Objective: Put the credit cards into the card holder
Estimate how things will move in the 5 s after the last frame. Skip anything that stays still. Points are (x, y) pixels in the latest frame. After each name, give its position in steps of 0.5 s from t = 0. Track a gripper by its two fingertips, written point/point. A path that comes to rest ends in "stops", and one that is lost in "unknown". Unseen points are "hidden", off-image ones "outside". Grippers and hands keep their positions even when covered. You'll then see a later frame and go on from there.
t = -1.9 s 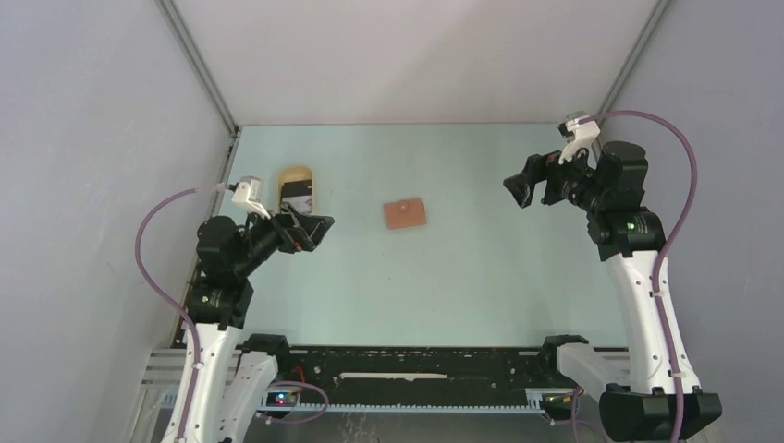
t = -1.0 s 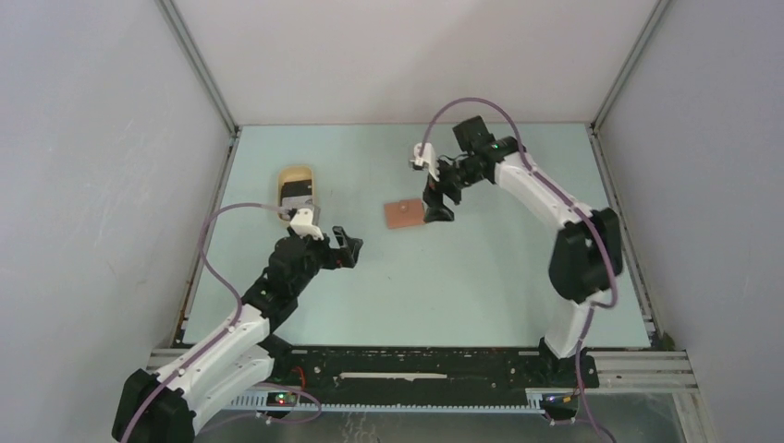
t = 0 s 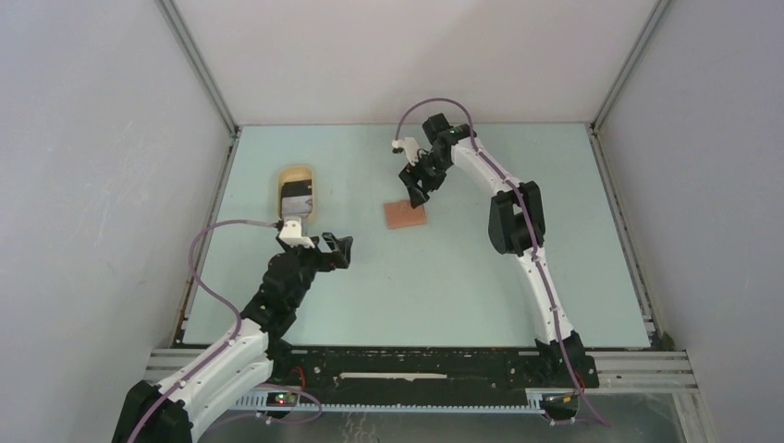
brown leather card holder: (404, 213) (404, 222) (408, 257) (424, 281) (424, 281) (424, 282) (424, 284) (424, 285) (425, 293) (428, 293) (432, 293)
robot's left gripper: (319, 237)/(349, 237) (320, 238)/(349, 237) (334, 247)/(357, 247) (365, 270)/(385, 273) (368, 275)/(390, 278) (365, 275)/(388, 277) (365, 273)/(387, 275) (365, 272)/(387, 274) (371, 274)/(391, 277) (378, 279)/(397, 281) (386, 278)/(405, 280)
robot's right gripper: (414, 206)/(424, 192) (413, 210)/(416, 206) (429, 252)/(429, 252) (448, 271)/(452, 268) (450, 278)/(448, 255) (438, 278)/(427, 259) (430, 278)/(420, 267) (428, 278)/(423, 273) (426, 281)/(426, 281) (434, 291)/(434, 291) (433, 277)/(433, 277)

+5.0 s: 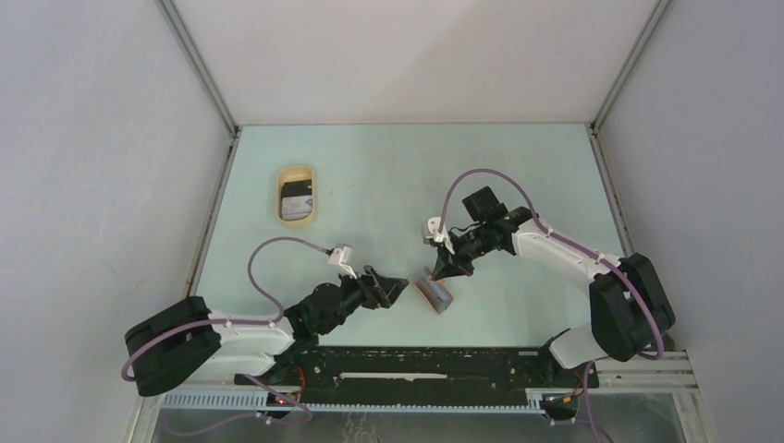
robot's left gripper: (387, 278)/(406, 279) (391, 281)/(405, 280) (402, 277)/(409, 278) (437, 276)/(438, 276) (427, 291)/(428, 291) (423, 287)/(425, 287) stops
robot's right gripper: (432, 278)/(432, 278) (434, 273)/(434, 273) (438, 276)/(438, 276) (442, 277)/(442, 277) (453, 276)/(453, 276) (479, 288)/(479, 277) (461, 281)/(456, 243) (451, 285)/(452, 265) (447, 274)/(453, 265) (447, 276)/(454, 274) (447, 279)/(454, 279)

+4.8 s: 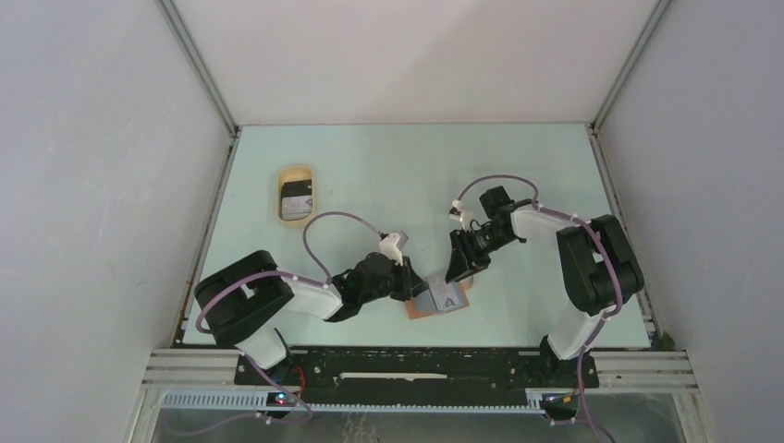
robot's right gripper: (447, 279)/(454, 279) (447, 280)/(455, 280) (445, 281)/(453, 282) (443, 280)/(449, 282) (440, 281)/(445, 282) (445, 278)/(445, 278) (446, 270)/(446, 270) (440, 271)/(441, 271) (436, 275)/(437, 275) stops

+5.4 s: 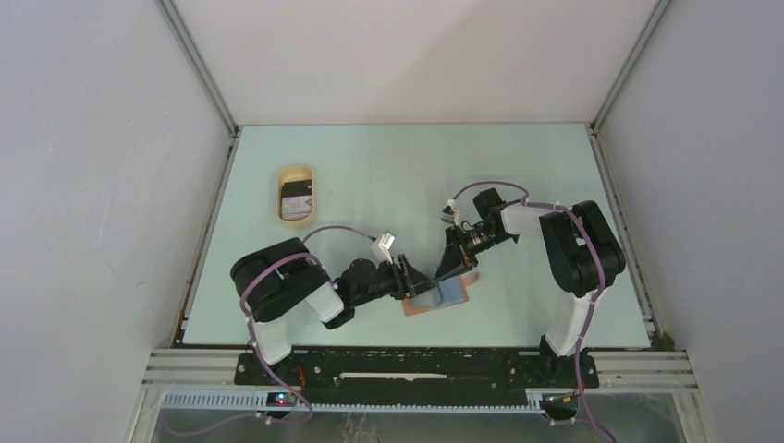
robot's left gripper: (428, 281)/(437, 281) (426, 280)/(433, 279) (423, 282)/(429, 281) (414, 286)/(422, 284) (401, 285)/(411, 283) (385, 276)/(398, 276) (346, 252)/(374, 255) (304, 217)/(336, 214) (296, 184)/(321, 174) (308, 185)/(323, 180) (314, 194)/(318, 193)
robot's right gripper: (436, 277)/(437, 278) (439, 278)/(441, 278) (445, 279)/(445, 279) (447, 274)/(447, 274) (448, 272)/(452, 271) (452, 261)/(455, 259) (449, 263)/(450, 258) (443, 256)/(444, 234) (437, 265)/(438, 247) (442, 257)/(444, 242) (441, 259)/(444, 246)

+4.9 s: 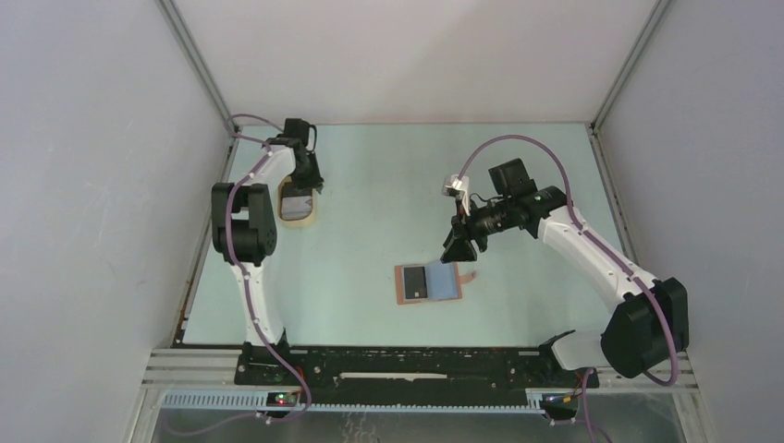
beige oval tray: (296, 196) (314, 207) (343, 229) (345, 226) (345, 227) (346, 228) (350, 230) (358, 238) (364, 242) stops
white credit card: (296, 207) (311, 217) (337, 238) (339, 236) (339, 236) (339, 236) (341, 238) (348, 242) (352, 246) stops
black credit card: (296, 190) (315, 201) (346, 224) (350, 220) (350, 220) (350, 220) (355, 224) (368, 233) (374, 238) (378, 239) (382, 240)
robot's left gripper: (313, 194)/(319, 192) (333, 206)/(333, 206) (361, 234)/(364, 235) (329, 216)/(358, 219) (312, 225)/(336, 218) (305, 236)/(328, 224) (317, 249)/(326, 244) (325, 244)/(328, 243) (330, 245)/(332, 244) (332, 246)/(334, 245) (336, 245)/(338, 244)
robot's right gripper: (441, 259)/(444, 247) (445, 258)/(447, 246) (448, 255)/(450, 243) (427, 241)/(430, 230) (349, 202)/(352, 196) (351, 206)/(362, 198) (348, 211)/(359, 204) (351, 230)/(361, 225) (355, 234)/(367, 232) (357, 238)/(369, 238) (356, 242)/(368, 242)

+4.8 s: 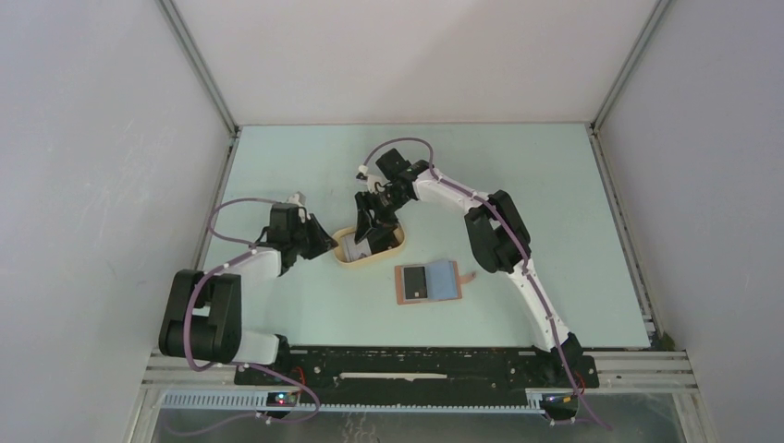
white credit card: (356, 247) (357, 247) (358, 247) (357, 247) (356, 247) (361, 243) (368, 237) (373, 228) (370, 221) stops
robot's left gripper: (334, 246)/(336, 245) (339, 244)/(341, 243) (339, 244)/(341, 243) (339, 244)/(341, 243) (340, 245)/(342, 244) (342, 245)/(343, 244) (338, 242)/(347, 237) (334, 232)/(351, 226) (357, 230)/(364, 226) (367, 229)/(369, 227) (370, 227)/(370, 227)
robot's right gripper: (358, 241)/(370, 241) (354, 244)/(366, 244) (354, 243)/(366, 243) (353, 240)/(363, 241) (352, 240)/(360, 240) (356, 241)/(357, 241) (371, 233)/(371, 233) (380, 221)/(380, 221) stops

